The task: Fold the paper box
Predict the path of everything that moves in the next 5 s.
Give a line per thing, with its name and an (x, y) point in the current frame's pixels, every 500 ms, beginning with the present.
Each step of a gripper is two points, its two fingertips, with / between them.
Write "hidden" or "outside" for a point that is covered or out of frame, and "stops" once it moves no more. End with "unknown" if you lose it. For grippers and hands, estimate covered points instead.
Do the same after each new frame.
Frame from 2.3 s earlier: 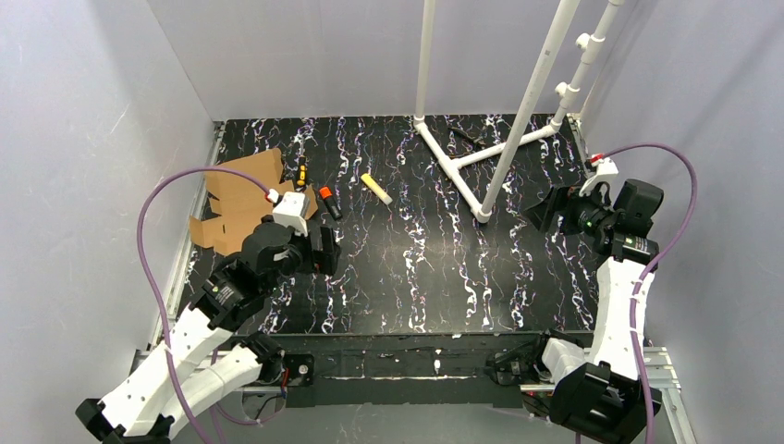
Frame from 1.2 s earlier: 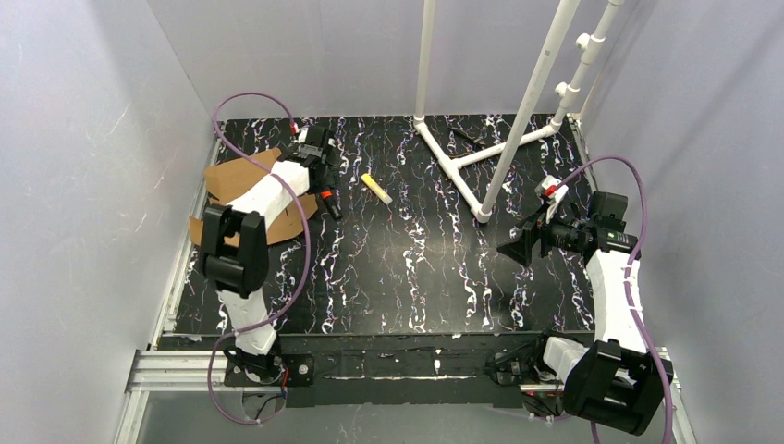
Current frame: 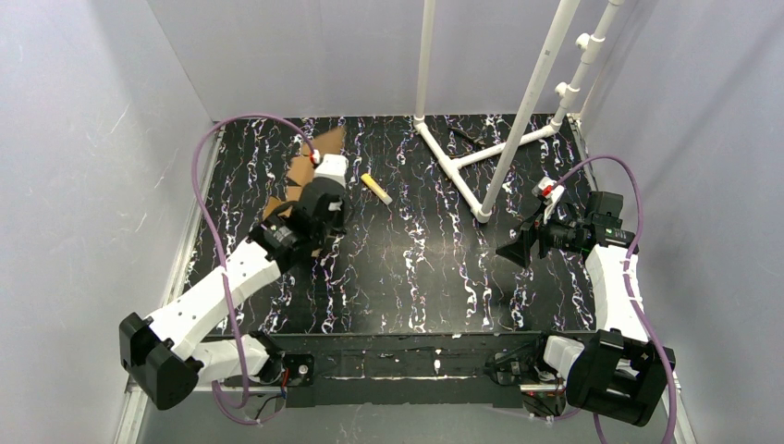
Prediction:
brown cardboard box blank: (310, 196) (359, 221) (384, 236) stops
robot's left gripper: (336, 211)/(337, 211) (398, 257)/(399, 258) (406, 271)/(410, 274) (363, 241)/(394, 250) (305, 228)/(332, 219) (299, 211)/(322, 201) (310, 221)/(328, 214) (307, 219)/(327, 214) (307, 219)/(326, 215) (308, 219)/(325, 215) (316, 221)/(330, 218)
robot's right gripper: (496, 248)/(513, 228) (496, 249)/(513, 228) (496, 249)/(513, 228) (494, 262)/(508, 238) (478, 296)/(472, 260) (458, 297)/(441, 265) (440, 295)/(425, 265) (439, 300)/(424, 270) (438, 300)/(423, 270) (438, 300)/(423, 270) (428, 297)/(411, 270)

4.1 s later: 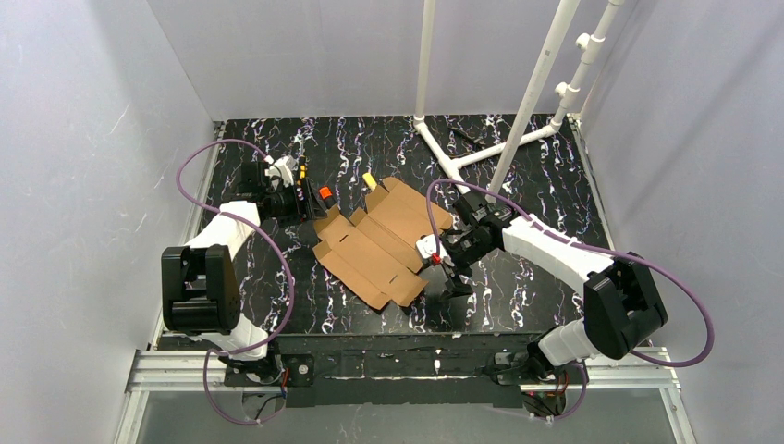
brown cardboard box blank: (385, 242) (385, 242) (385, 242) (385, 242) (386, 239) (389, 234) (392, 245) (400, 252) (409, 253) (407, 252) (402, 251)
robot's left gripper: (307, 219)/(326, 215) (308, 219)/(325, 215) (316, 220)/(330, 217) (308, 218)/(326, 217) (311, 213)/(327, 212) (326, 218)/(327, 218) (327, 228)/(328, 228) (332, 245)/(333, 245) (338, 247)/(340, 247) (350, 247)/(351, 247) (348, 249)/(349, 249)
robot's right gripper: (438, 300)/(423, 270) (438, 300)/(423, 270) (434, 302)/(417, 274) (423, 307)/(405, 283) (421, 304)/(407, 283) (420, 305)/(407, 285) (417, 301)/(404, 280) (394, 274)/(394, 268) (390, 265)/(390, 265) stops

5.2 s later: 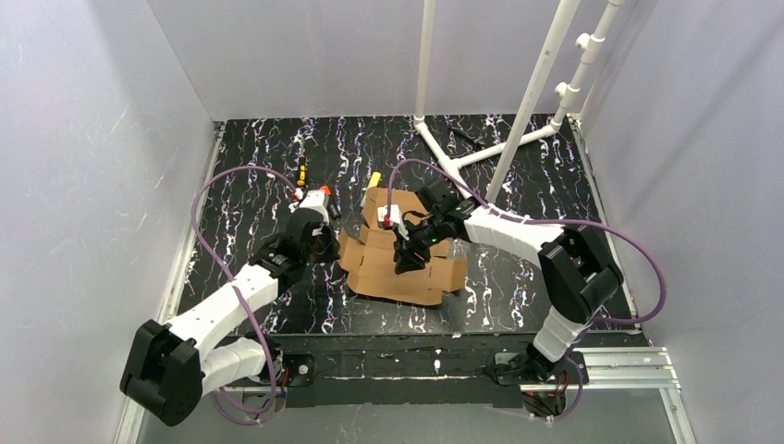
brown cardboard box blank: (401, 250) (389, 249) (382, 251) (379, 253) (382, 260) (386, 270) stops
robot's left gripper: (337, 244)/(339, 244) (336, 221)/(337, 221) (314, 263)/(315, 263) (314, 266)/(315, 266) (316, 268)/(317, 268) (306, 263)/(338, 255) (312, 244)/(342, 239) (308, 229)/(336, 227) (317, 228)/(337, 224) (313, 217)/(328, 213) (318, 223)/(331, 218)
robot's right gripper: (395, 272)/(394, 261) (419, 266)/(416, 245) (428, 253)/(443, 235) (435, 258)/(452, 248) (440, 251)/(440, 251) (439, 237)/(439, 237) (433, 228)/(433, 228) (434, 230)/(434, 230) (432, 223)/(432, 223) stops

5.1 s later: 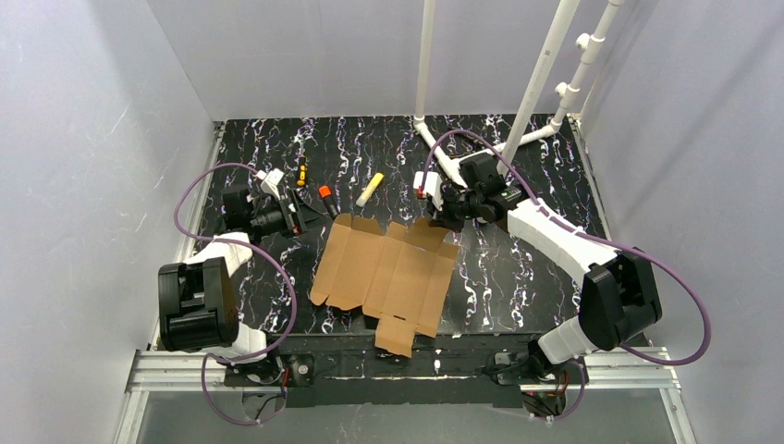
brown cardboard box blank: (386, 276) (380, 268) (372, 258) (370, 253) (366, 255) stops
robot's left gripper: (318, 224)/(331, 219) (322, 228)/(333, 224) (332, 223)/(339, 223) (333, 216)/(334, 216) (335, 213)/(336, 214) (344, 204)/(345, 205) (351, 203)/(352, 204) stops
robot's right gripper: (429, 223)/(429, 223) (423, 209)/(423, 209) (422, 206)/(422, 206) (420, 205)/(420, 205) (413, 210)/(413, 210) (409, 214)/(409, 214) (411, 219)/(411, 219) (408, 229)/(410, 223) (408, 232)/(412, 220) (411, 232)/(417, 218) (409, 218)/(412, 200)

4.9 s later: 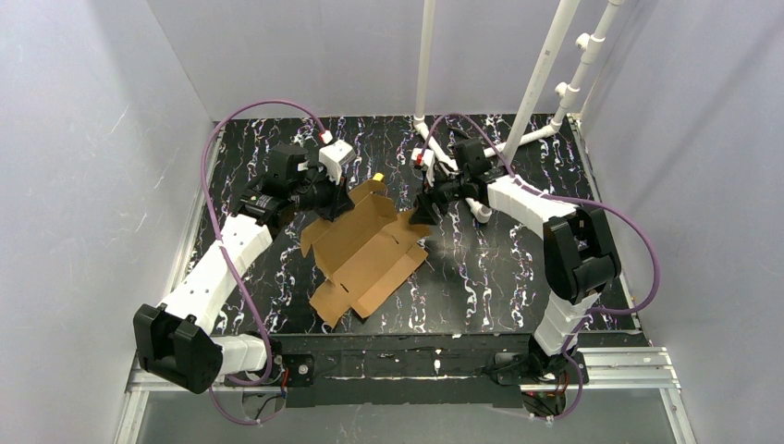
brown cardboard box blank: (364, 250) (363, 252) (363, 254) (363, 258) (363, 259) (363, 258) (366, 256) (369, 255) (374, 258) (379, 260) (365, 250)
robot's left gripper: (353, 204)/(354, 205) (351, 204)/(353, 204) (348, 206)/(349, 206) (348, 215)/(349, 215) (345, 212)/(346, 213) (351, 214)/(352, 214) (362, 213)/(363, 214) (369, 216)/(370, 217) (371, 218)/(372, 218) (366, 217)/(367, 217) (352, 211)/(353, 211)
robot's right gripper: (409, 221)/(414, 205) (423, 249)/(417, 220) (426, 276)/(423, 249) (413, 255)/(423, 235) (410, 256)/(419, 245) (412, 244)/(412, 244) (408, 230)/(408, 230) (411, 238)/(411, 238) (411, 240)/(412, 239) (410, 247)/(411, 245) (415, 236)/(417, 217)

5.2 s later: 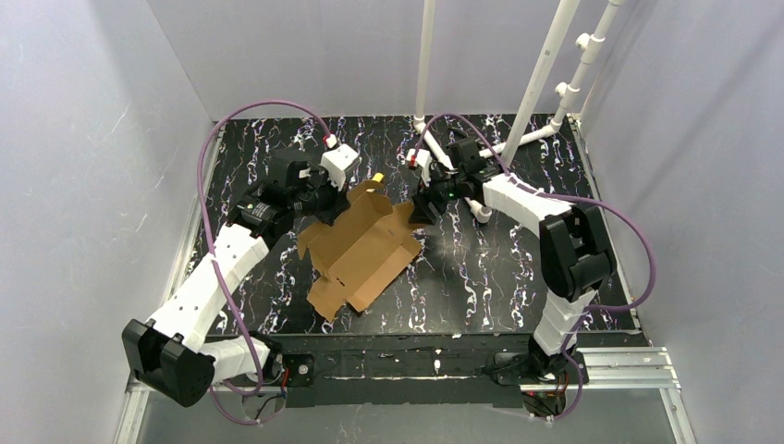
brown cardboard box blank: (360, 247) (357, 240) (355, 232) (352, 227) (358, 240) (362, 248) (365, 254) (364, 255) (364, 252) (364, 246) (364, 239)
robot's left gripper: (349, 203)/(350, 204) (351, 196)/(352, 197) (359, 189)/(360, 190) (363, 200)/(364, 201) (368, 211)/(369, 212) (370, 215)/(371, 216) (368, 221)/(369, 222) (364, 218)/(365, 218) (361, 213)/(362, 213) (360, 206)/(361, 207) (363, 193)/(364, 193)
robot's right gripper: (408, 221)/(415, 204) (407, 211)/(407, 211) (403, 194)/(403, 194) (406, 207)/(406, 207) (409, 217)/(409, 217) (411, 223)/(411, 223) (410, 228)/(410, 228) (411, 226)/(411, 226) (409, 218)/(409, 218) (410, 212)/(410, 212) (408, 196)/(408, 196)

